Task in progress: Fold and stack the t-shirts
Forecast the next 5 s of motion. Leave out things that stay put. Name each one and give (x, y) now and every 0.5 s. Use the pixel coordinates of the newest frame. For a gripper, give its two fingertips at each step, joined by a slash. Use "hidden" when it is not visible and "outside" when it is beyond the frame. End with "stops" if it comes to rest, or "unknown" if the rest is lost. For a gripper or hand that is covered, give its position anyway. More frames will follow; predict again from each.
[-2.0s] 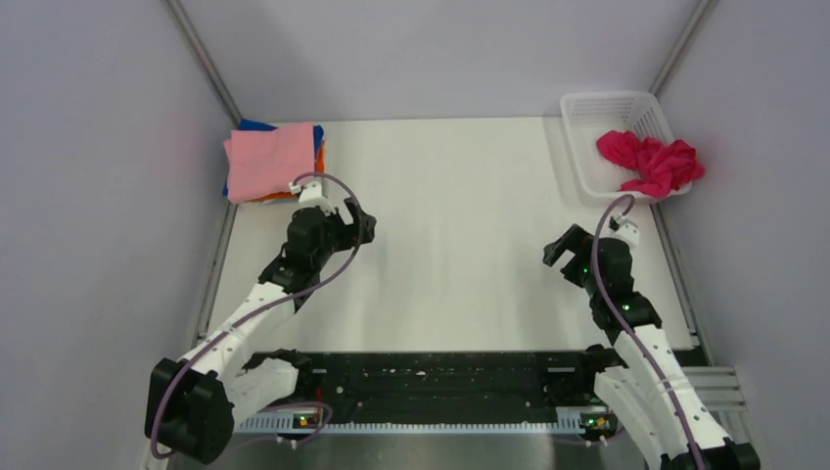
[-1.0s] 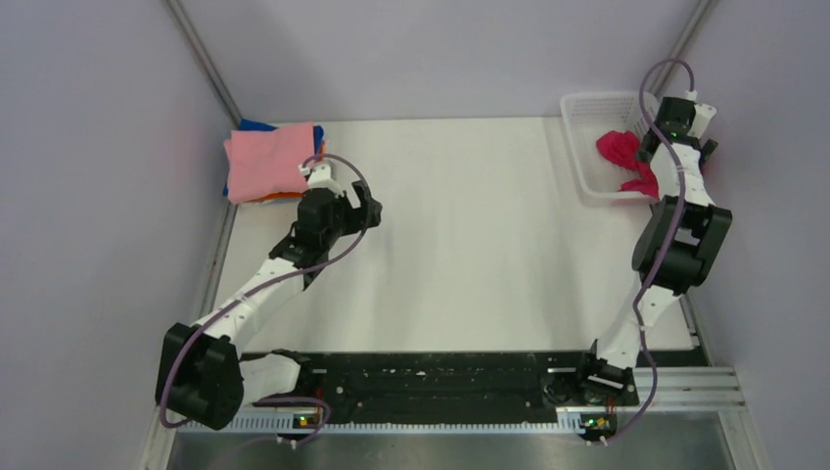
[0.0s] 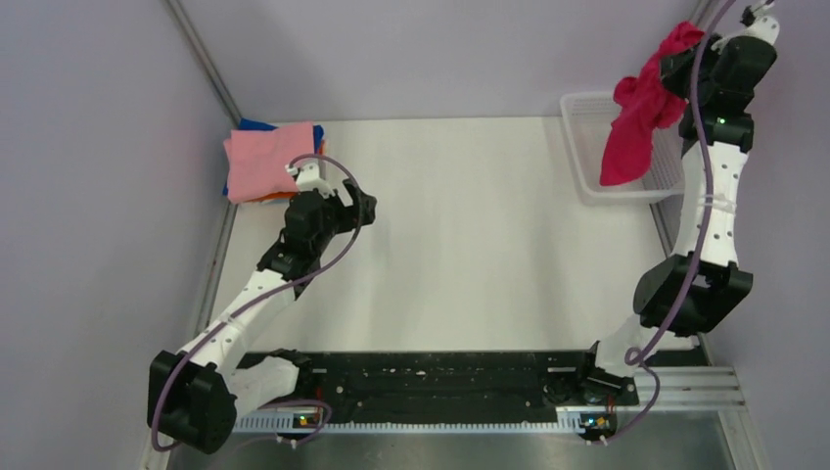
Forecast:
crimson t-shirt: (645, 106) (573, 163) (501, 219) (451, 257) (451, 257) (451, 257) (451, 257) (451, 257) (449, 249) (431, 197) (424, 205)
robot's left gripper: (341, 207)/(374, 199) (328, 208)/(361, 198) (306, 230)/(338, 211) (320, 243)/(350, 224) (333, 253)/(357, 237) (354, 236)/(354, 236) (350, 238)/(350, 238) (349, 238)/(349, 238) (338, 214)/(338, 214) (267, 143)/(267, 143) (197, 144)/(197, 144)
robot's right gripper: (662, 60)/(663, 61) (483, 54)/(483, 54) (494, 204)/(521, 212) (506, 211)/(540, 219) (503, 230)/(537, 236) (487, 214)/(517, 217) (458, 201)/(484, 201) (478, 203)/(481, 203) (507, 177)/(507, 177) (564, 118)/(565, 118) (631, 106)/(631, 106)

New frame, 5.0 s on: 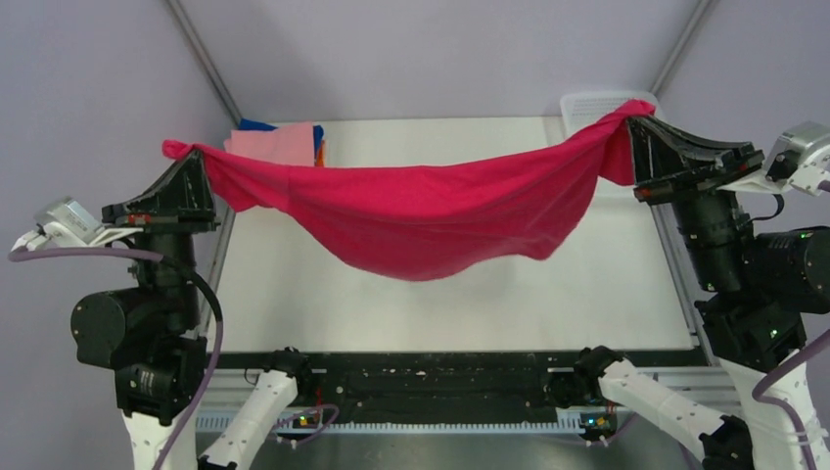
crimson t-shirt: (421, 203) (458, 240) (459, 243) (459, 243) (460, 241) (464, 234) (469, 227) stops
robot's left gripper: (195, 145)/(195, 145) (290, 150)/(291, 150) (309, 212)/(335, 192) (356, 192)/(381, 175) (362, 220)/(386, 201) (410, 276)/(439, 263) (374, 262)/(407, 251) (355, 312)/(379, 305) (371, 312)/(381, 309) (381, 309)/(381, 309) (379, 308)/(379, 308)
robot's right gripper: (632, 108)/(632, 108) (558, 104)/(558, 104) (491, 169)/(525, 164) (491, 219)/(525, 224) (489, 234)/(521, 243) (473, 181)/(504, 187) (524, 183)/(560, 193) (525, 230)/(557, 244) (526, 239)/(559, 255) (517, 265)/(554, 275) (494, 323)/(523, 322)

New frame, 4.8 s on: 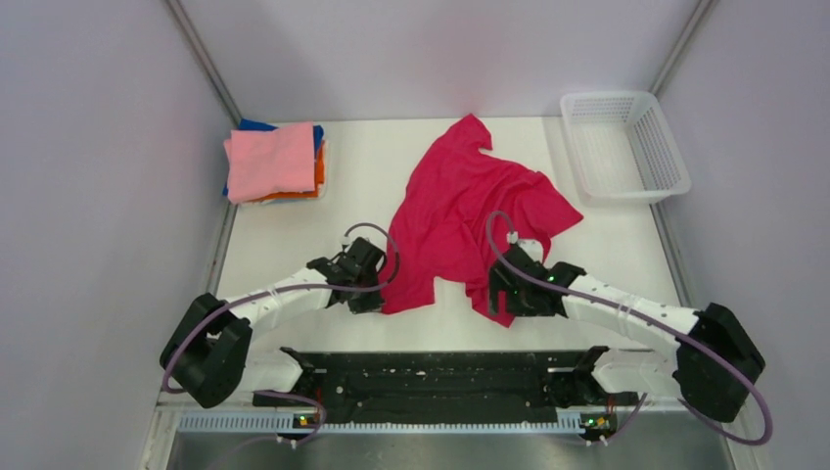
crimson t-shirt: (471, 223) (471, 223) (471, 221) (472, 214) (465, 180) (409, 208) (393, 245) (425, 277) (433, 288) stops
robot's left gripper: (380, 308)/(380, 308) (377, 309)/(377, 309) (377, 307)/(377, 307) (377, 258)/(377, 258) (323, 133)/(323, 133) (181, 69)/(181, 69) (102, 89)/(102, 89) (319, 117)/(319, 117) (354, 171)/(354, 171) (354, 156)/(357, 155) (350, 157)/(378, 151)
robot's right gripper: (494, 308)/(531, 308) (493, 323)/(513, 323) (502, 321)/(505, 321) (521, 271)/(522, 271) (577, 157)/(577, 157) (629, 129)/(629, 129) (644, 152)/(645, 152) (581, 176)/(582, 176) (548, 213)/(548, 213) (545, 193)/(545, 194) (526, 178)/(559, 187)

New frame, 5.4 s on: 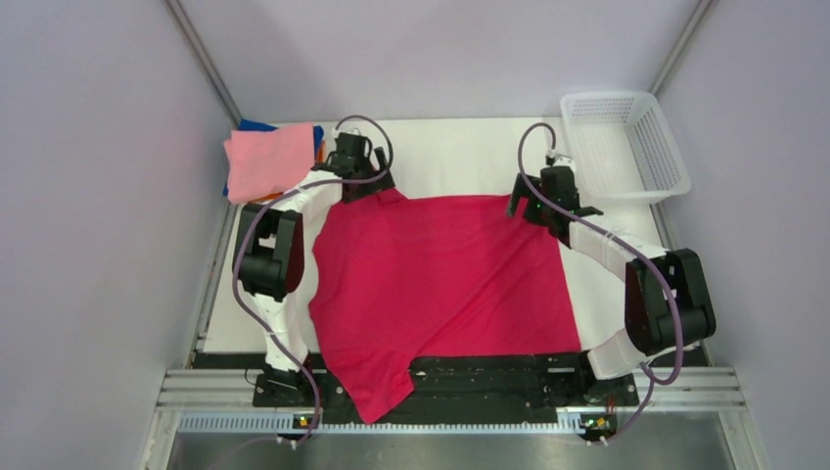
crimson t-shirt: (433, 282) (433, 282) (433, 282) (433, 282) (433, 282) (433, 282) (433, 282) (433, 282) (433, 281) (433, 270) (432, 242)
robot's left gripper: (361, 195)/(391, 184) (379, 200)/(405, 187) (389, 185)/(414, 171) (403, 163)/(427, 149) (382, 176)/(410, 165) (391, 185)/(419, 174) (410, 173)/(437, 162) (384, 165)/(415, 157) (358, 194)/(390, 186) (356, 190)/(385, 179) (361, 161)/(386, 145)
robot's right gripper: (510, 206)/(543, 214) (500, 218)/(532, 226) (500, 221)/(531, 229) (501, 221)/(533, 230) (503, 222)/(535, 230) (505, 223)/(537, 231) (508, 222)/(541, 231) (516, 197)/(550, 207) (506, 204)/(538, 210) (506, 199)/(537, 206) (507, 170)/(536, 179)

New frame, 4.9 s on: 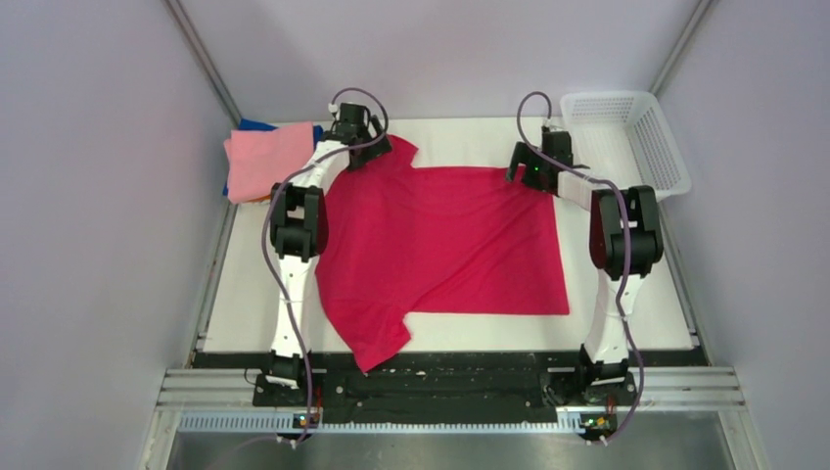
crimson t-shirt: (432, 244) (433, 237) (433, 234) (433, 234) (433, 234) (433, 233) (433, 231) (433, 231) (434, 232) (438, 224) (440, 212)
robot's left gripper: (362, 166)/(388, 152) (362, 155)/(386, 140) (362, 204)/(394, 189) (364, 328)/(393, 322) (361, 356)/(378, 353) (371, 351)/(371, 351) (368, 336)/(368, 336) (368, 334)/(368, 334) (368, 334)/(368, 334) (378, 296)/(378, 296) (371, 235)/(371, 235)
robot's right gripper: (506, 178)/(536, 186) (512, 170)/(542, 178) (543, 205)/(577, 220) (558, 226)/(588, 248) (557, 227)/(587, 249) (558, 249)/(585, 273) (553, 294)/(567, 307) (561, 297)/(561, 297) (563, 303)/(563, 304) (558, 283)/(558, 283) (557, 241)/(558, 241)

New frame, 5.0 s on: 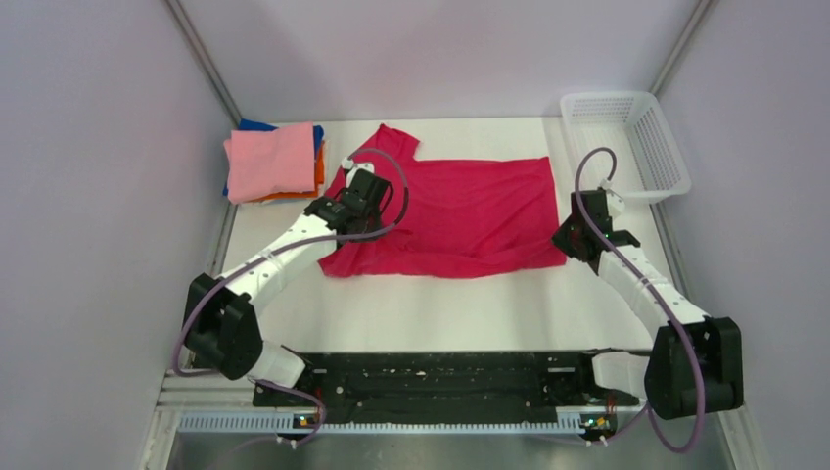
crimson t-shirt: (440, 212) (438, 206) (437, 204) (437, 204) (437, 204) (436, 203) (436, 222) (433, 241) (431, 256) (429, 272) (428, 271)
robot's left gripper: (371, 233)/(371, 233) (366, 204)/(366, 204) (361, 187)/(379, 187) (353, 203)/(383, 197) (353, 234)/(382, 224) (347, 239)/(375, 227) (341, 255)/(369, 241) (333, 303)/(360, 283) (326, 320)/(354, 299) (322, 306)/(351, 288) (318, 299)/(348, 282)
robot's right gripper: (557, 240)/(557, 240) (558, 219)/(558, 219) (548, 199)/(558, 205) (529, 198)/(561, 212) (488, 214)/(518, 225) (489, 202)/(520, 214) (502, 238)/(533, 252) (507, 267)/(538, 282) (511, 274)/(543, 289) (512, 274)/(544, 288) (518, 265)/(551, 279)

